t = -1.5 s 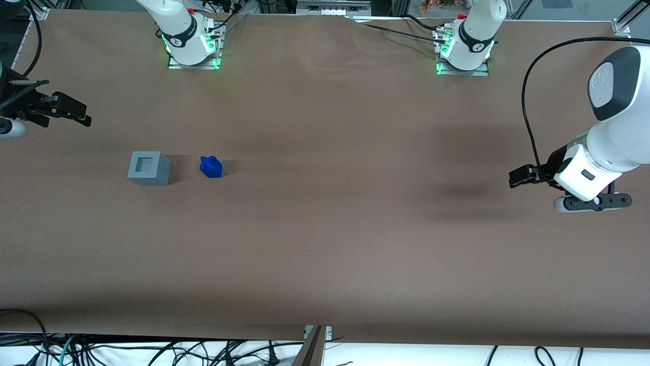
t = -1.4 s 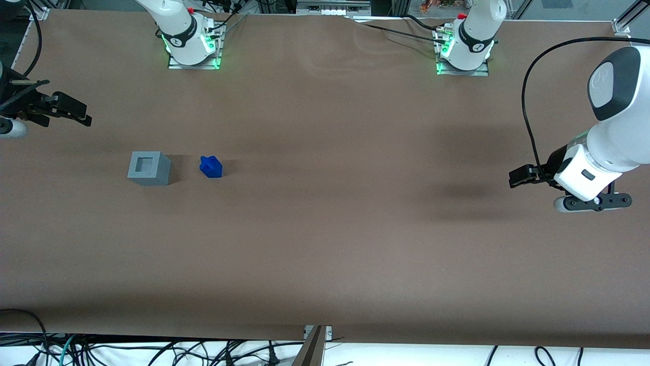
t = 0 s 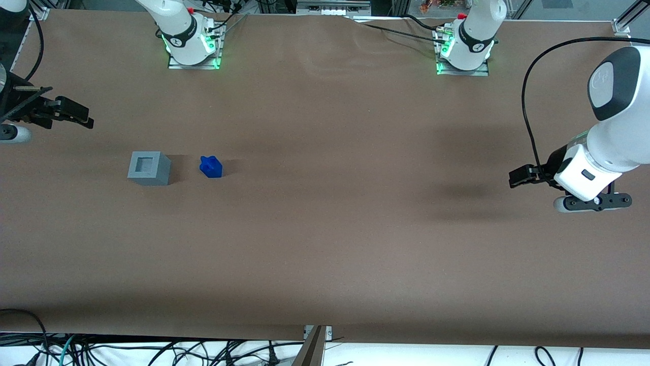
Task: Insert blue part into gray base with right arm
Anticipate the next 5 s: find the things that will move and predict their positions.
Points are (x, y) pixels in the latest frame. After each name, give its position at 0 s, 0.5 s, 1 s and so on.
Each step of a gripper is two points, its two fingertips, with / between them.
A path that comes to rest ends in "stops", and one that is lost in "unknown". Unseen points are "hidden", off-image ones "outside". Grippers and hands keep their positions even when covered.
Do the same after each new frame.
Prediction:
blue part: (210, 167) (210, 167) (210, 167) (210, 167) (210, 167) (210, 167) (210, 167) (211, 168) (174, 165) (140, 162) (135, 161)
gripper: (54, 126)/(91, 125) (58, 119)/(95, 118) (89, 129)/(124, 127) (152, 154)/(184, 154) (173, 164)/(202, 164) (193, 166)/(220, 166) (198, 166)/(223, 167) (204, 167)/(218, 167) (166, 164)/(182, 164) (120, 160)/(136, 160) (124, 160)/(140, 160)

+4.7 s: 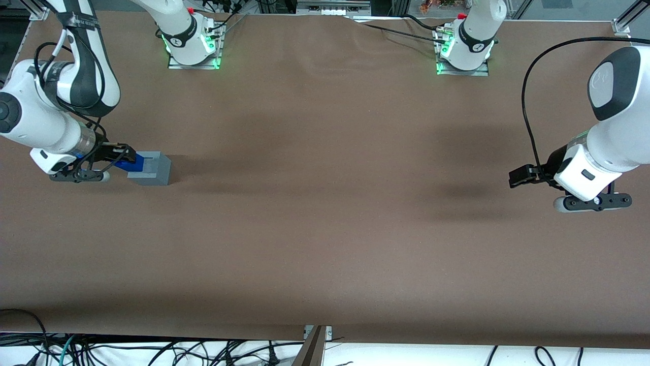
gripper: (118, 161)/(134, 161) (125, 160)/(140, 159) (126, 161)/(141, 160) (127, 161)/(142, 160) (126, 162)/(141, 161) (126, 162)/(142, 161) (127, 161)/(142, 161) (127, 162)/(143, 161) (128, 162)/(143, 162) (128, 162)/(144, 161) (119, 158)/(147, 156)

